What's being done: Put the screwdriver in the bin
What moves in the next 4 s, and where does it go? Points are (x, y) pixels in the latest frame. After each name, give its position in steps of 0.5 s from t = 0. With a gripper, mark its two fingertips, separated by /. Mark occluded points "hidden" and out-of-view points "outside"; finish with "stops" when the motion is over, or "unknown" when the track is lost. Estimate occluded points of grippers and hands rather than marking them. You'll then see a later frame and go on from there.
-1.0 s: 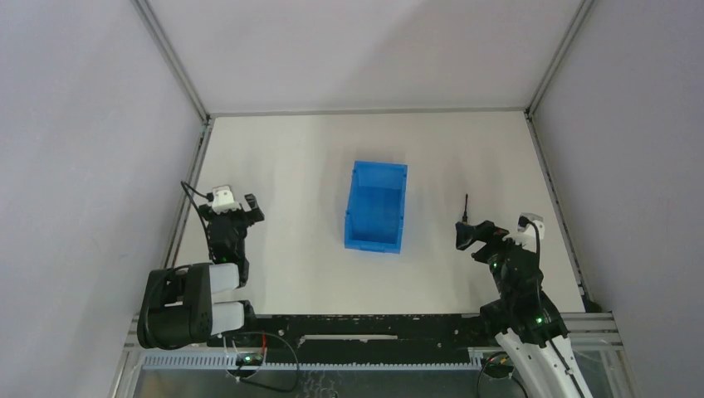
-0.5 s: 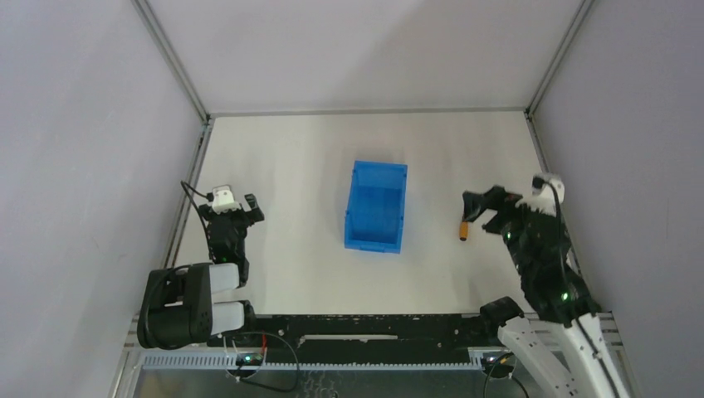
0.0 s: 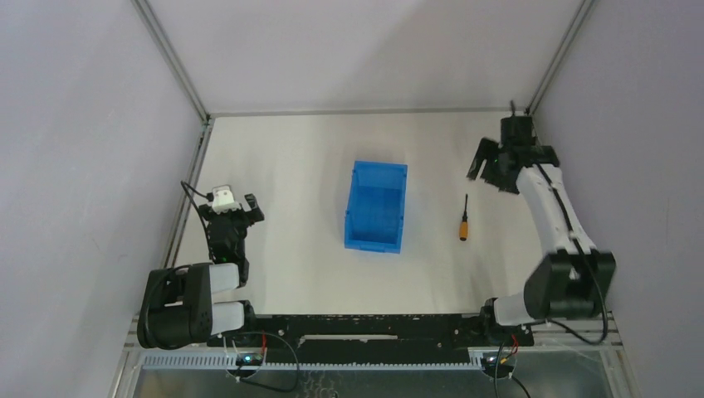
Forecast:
orange-handled screwdriver: (464, 218) (465, 218) (470, 212) (432, 185) (371, 192) (373, 214) stops
right gripper: (471, 178)/(489, 184) (460, 222)/(478, 227) (466, 215)/(474, 217) (428, 188)/(436, 189) (367, 196)/(376, 194) (370, 219)/(379, 218) (370, 212)/(390, 210) (398, 189)/(420, 192) (442, 229)/(462, 235)

